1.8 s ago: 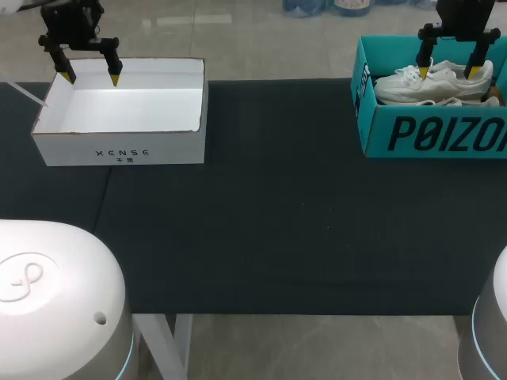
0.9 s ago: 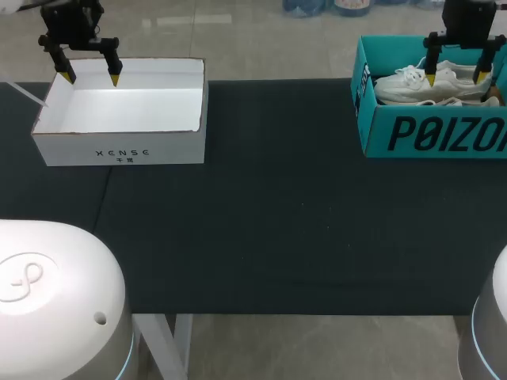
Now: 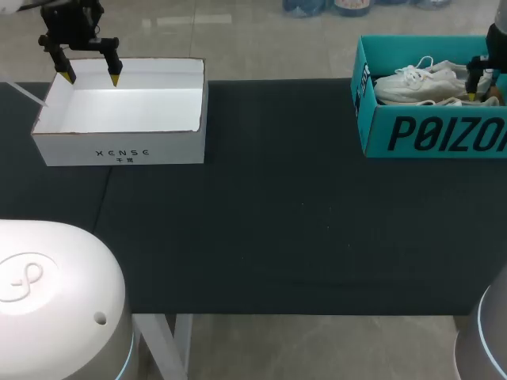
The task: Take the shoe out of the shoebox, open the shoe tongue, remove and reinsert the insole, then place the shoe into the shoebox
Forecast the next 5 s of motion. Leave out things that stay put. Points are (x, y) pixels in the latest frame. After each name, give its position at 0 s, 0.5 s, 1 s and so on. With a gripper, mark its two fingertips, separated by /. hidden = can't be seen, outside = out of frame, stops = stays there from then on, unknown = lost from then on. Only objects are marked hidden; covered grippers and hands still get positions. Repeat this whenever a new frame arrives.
white sneaker: (440, 116) (440, 116) (440, 116) (440, 113) (440, 110) (444, 98) (451, 79) (433, 110) (398, 166) (359, 196) (324, 213)
robot's right gripper: (472, 100)/outside (474, 107)/outside (479, 109)/(505, 108) (486, 111)/(497, 111) (492, 105)/(495, 105) (504, 76)/outside outside outside (462, 159)/(466, 160) (413, 199)/(418, 199) (387, 200)/(391, 200)

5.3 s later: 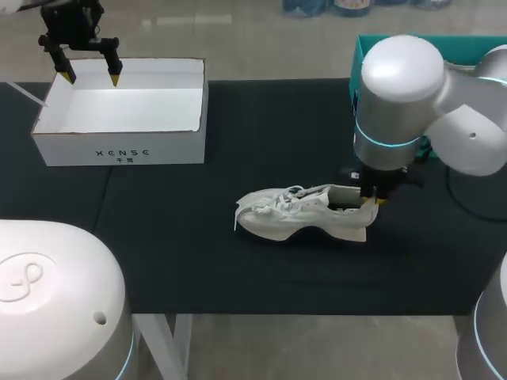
robot's right gripper: (370, 200)/(374, 200) (361, 203)/(367, 204) (350, 200)/(388, 200) (385, 237)/(426, 218) (418, 254)/(439, 223) (450, 262)/(445, 223) (454, 266)/(432, 222) (441, 252)/(430, 212) (436, 245)/(429, 206) (426, 232)/(421, 196) (415, 223)/(409, 190)

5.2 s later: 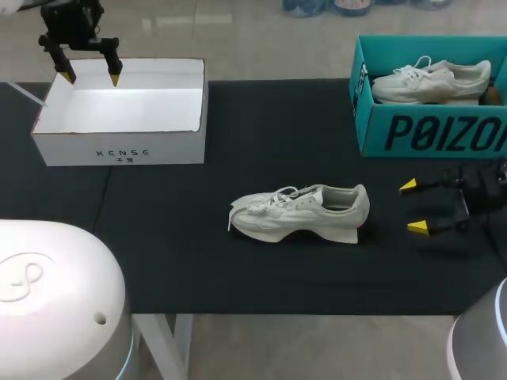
robot's left gripper: (77, 82)/(116, 83) (77, 82)/(116, 83) (77, 82)/(116, 83) (77, 82)/(116, 83) (77, 82)/(116, 83) (77, 82)/(116, 83) (77, 82)/(116, 83) (131, 101)/(170, 101) (202, 143)/(243, 146) (215, 151)/(256, 154) (263, 177)/(303, 183)
robot's right gripper: (408, 227)/(401, 195) (389, 235)/(383, 202) (367, 236)/(362, 203) (352, 237)/(347, 204) (350, 240)/(345, 207) (345, 240)/(340, 210) stops

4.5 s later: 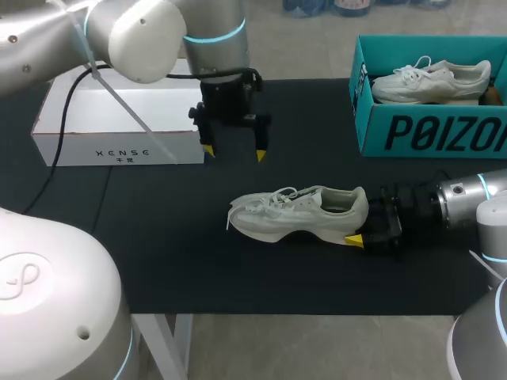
robot's left gripper: (218, 154)/(259, 157) (265, 177)/(305, 183) (296, 187)/(335, 196) (299, 194)/(320, 197) (301, 196)/(302, 196) (279, 187)/(280, 187) (249, 197)/(250, 197) (252, 174)/(281, 175) (272, 155)/(310, 175) (284, 150)/(305, 182) (295, 164)/(294, 191)

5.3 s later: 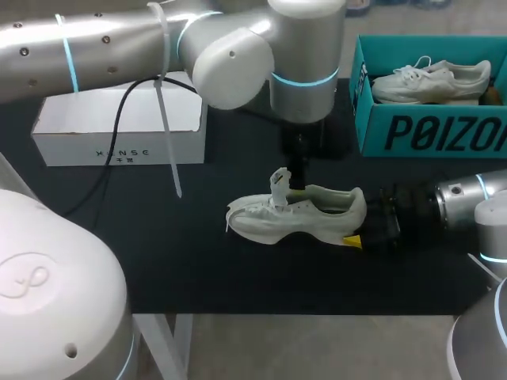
robot's left gripper: (300, 181)/(299, 193) (316, 194)/(316, 194) (315, 215)/(315, 215) (315, 212)/(314, 222) (315, 209)/(313, 224) (316, 220)/(316, 223) (319, 216)/(319, 219) (322, 204)/(322, 206) (320, 195)/(320, 197) (320, 193)/(320, 193) (327, 201)/(327, 210)

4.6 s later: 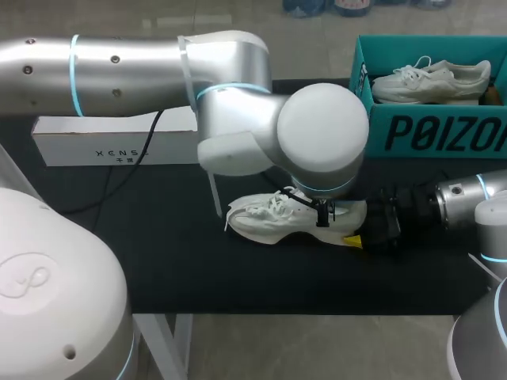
blue insole: hidden hidden hidden hidden hidden hidden hidden (386, 116) (363, 105) (323, 88) (303, 78)
robot's left gripper: (324, 194)/(324, 194) (325, 200)/(326, 214) (323, 195)/(324, 214) (325, 194)/(325, 210) (338, 201)/(338, 203) (398, 188)/(398, 190) (449, 119)/(449, 122) (395, 93)/(395, 94) (388, 89)/(388, 91) (319, 51)/(319, 52) (293, 29)/(292, 28)

